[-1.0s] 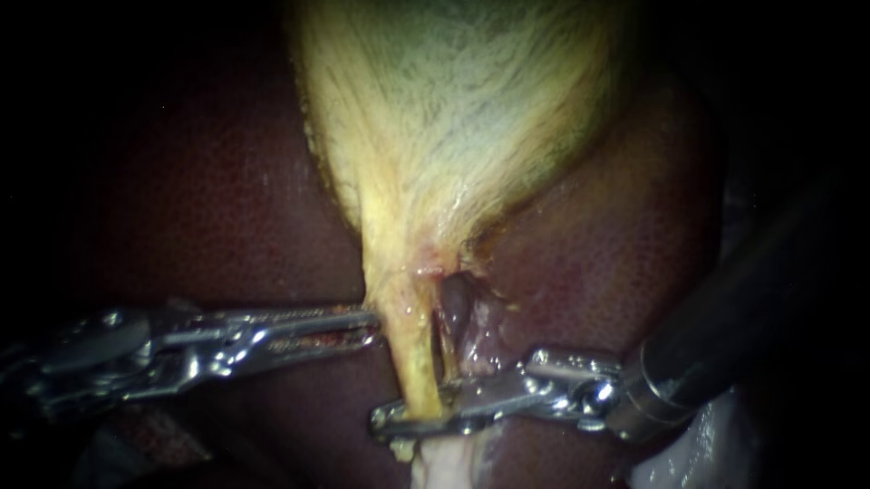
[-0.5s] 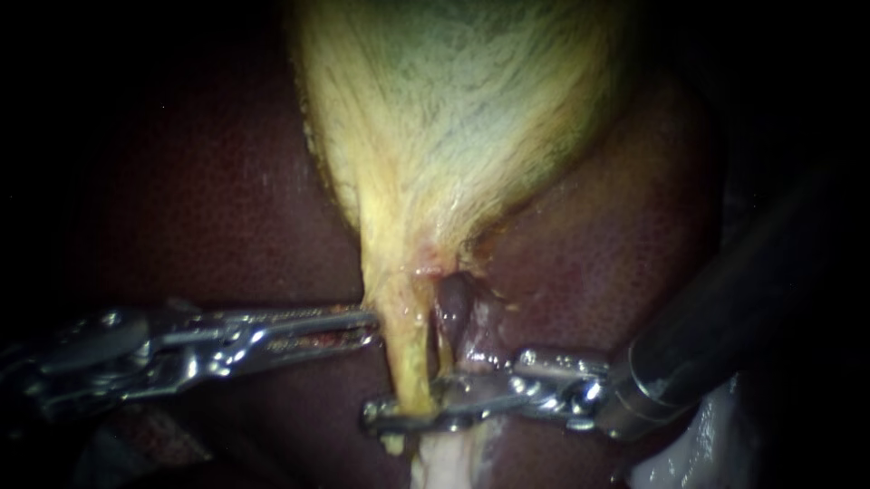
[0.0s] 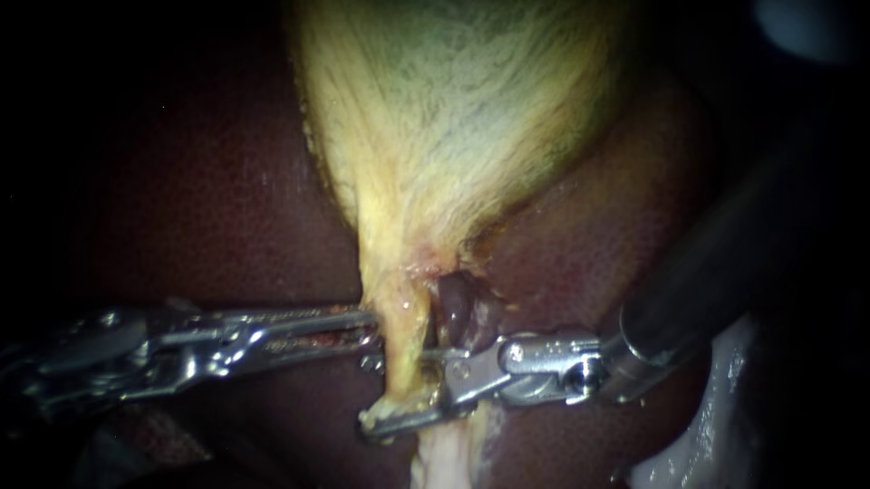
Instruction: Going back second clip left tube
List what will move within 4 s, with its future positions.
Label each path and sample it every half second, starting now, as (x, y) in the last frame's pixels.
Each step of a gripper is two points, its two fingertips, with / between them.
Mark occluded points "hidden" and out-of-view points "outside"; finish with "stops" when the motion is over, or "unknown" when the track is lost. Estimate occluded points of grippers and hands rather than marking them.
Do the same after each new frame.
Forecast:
yellowish duct tube: (405, 353) (406, 357) (411, 357) (412, 353) (414, 349) (414, 352) (417, 353) (426, 352) (434, 350)
white surgical clip: (398, 405) (404, 410) (405, 407) (408, 396) (410, 388) (408, 389) (409, 389) (412, 384) (415, 380)
left gripper: (377, 315)/(375, 338) (375, 315)/(374, 337) (374, 315)/(372, 336) (373, 314)/(372, 335) (372, 315)/(371, 336) (371, 315)/(370, 336) (375, 314)/(374, 335) (395, 305)/(393, 328) (413, 300)/(412, 323)
right gripper: (363, 361)/(363, 432) (371, 364)/(372, 440) (374, 379)/(379, 457) (381, 361)/(392, 440) (432, 324)/(443, 407) (518, 277)/(523, 364) (534, 272)/(541, 365) (529, 272)/(534, 364) (522, 277)/(529, 368)

